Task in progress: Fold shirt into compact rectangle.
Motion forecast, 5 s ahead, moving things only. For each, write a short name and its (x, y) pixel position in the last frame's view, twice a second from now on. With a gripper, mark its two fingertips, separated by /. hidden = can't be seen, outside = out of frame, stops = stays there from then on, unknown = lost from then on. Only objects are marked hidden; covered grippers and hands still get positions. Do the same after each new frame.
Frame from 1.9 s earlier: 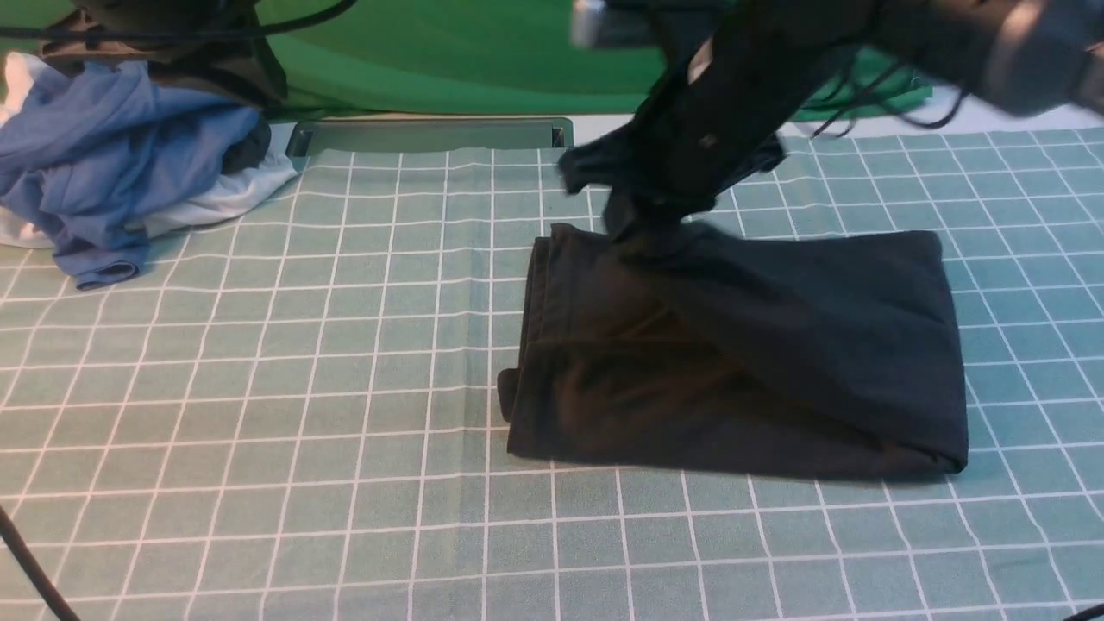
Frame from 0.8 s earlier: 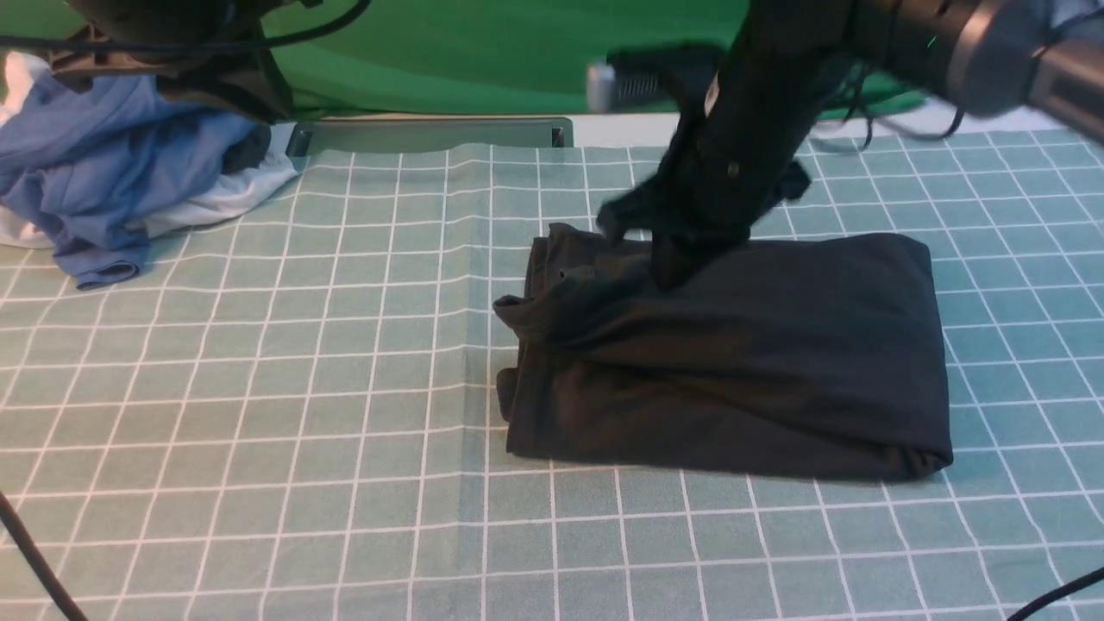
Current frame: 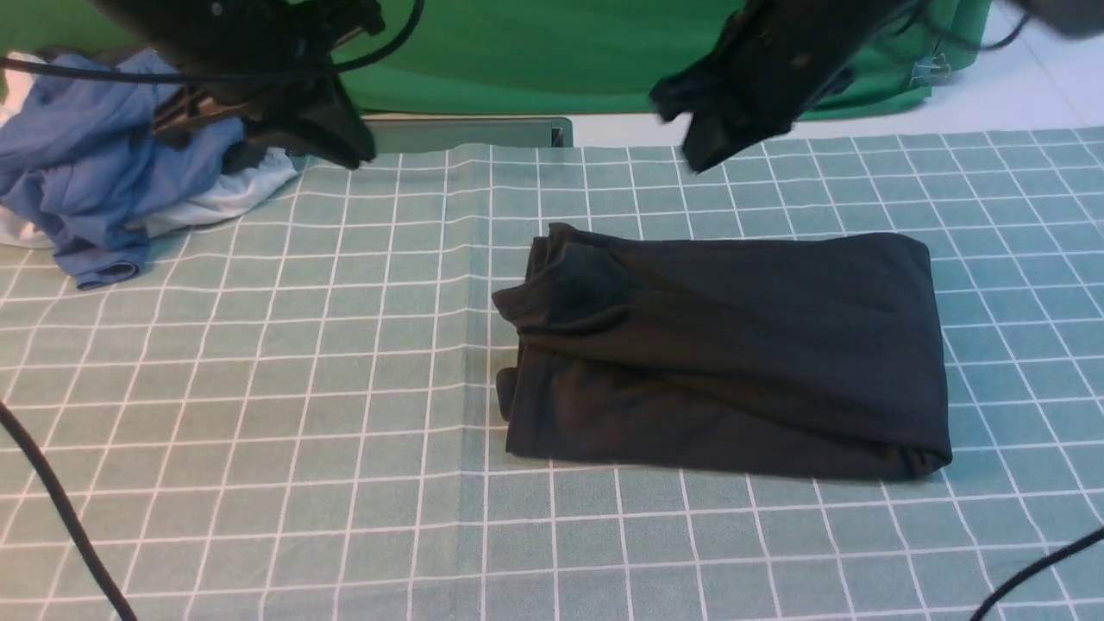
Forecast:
dark gray shirt: (730, 354) (730, 354) (730, 354) (730, 354) (730, 354) (735, 355) (739, 372) (735, 383) stops
robot's left gripper: (359, 152)/(364, 150) (566, 259)/(571, 257) (483, 382)/(496, 382) (434, 318)/(496, 316) (485, 419)/(544, 406) (530, 445)/(558, 440) (563, 501)/(566, 501) (520, 472)/(530, 472) (487, 439)/(543, 440) (510, 391)/(550, 391) (513, 361)/(516, 361)
robot's right gripper: (688, 165)/(693, 164) (837, 248)/(842, 246) (952, 452)/(958, 451) (941, 430)/(1001, 427) (924, 404)/(985, 404) (930, 400)/(972, 400) (1040, 386)/(1044, 386) outside outside outside outside

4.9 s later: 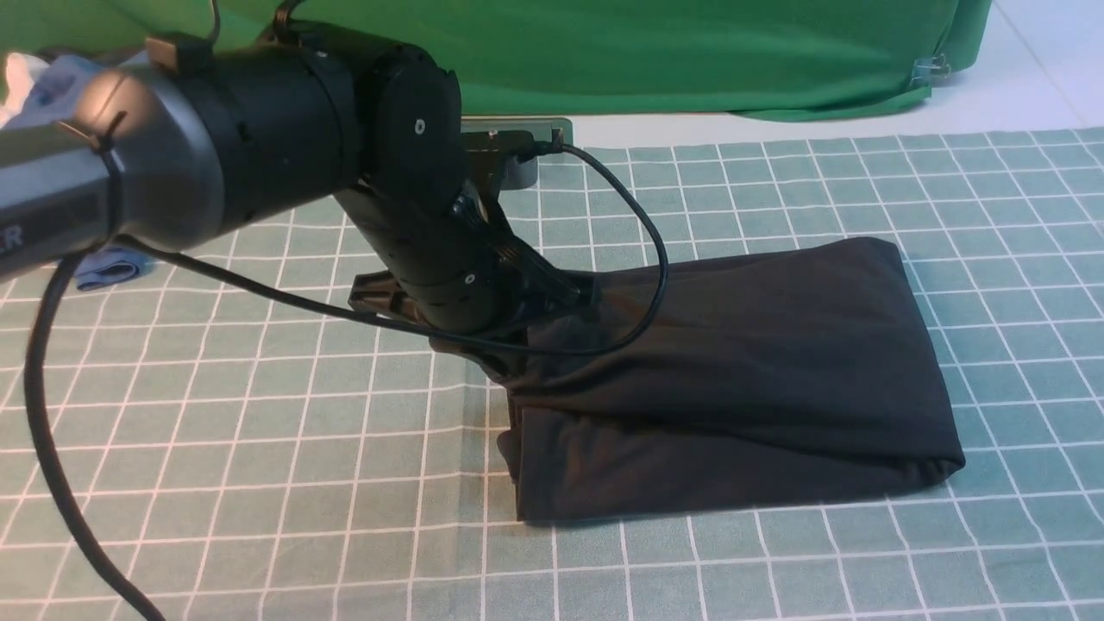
robot's left gripper: (514, 361)/(516, 361) (522, 347)/(525, 347) (521, 349)/(523, 349) (506, 344)/(509, 344) (351, 364)/(354, 364) (272, 526)/(275, 526) (238, 343)/(240, 343) (247, 358)/(249, 359) (79, 392)/(82, 392) (27, 517)/(30, 516) (43, 540)/(46, 539)

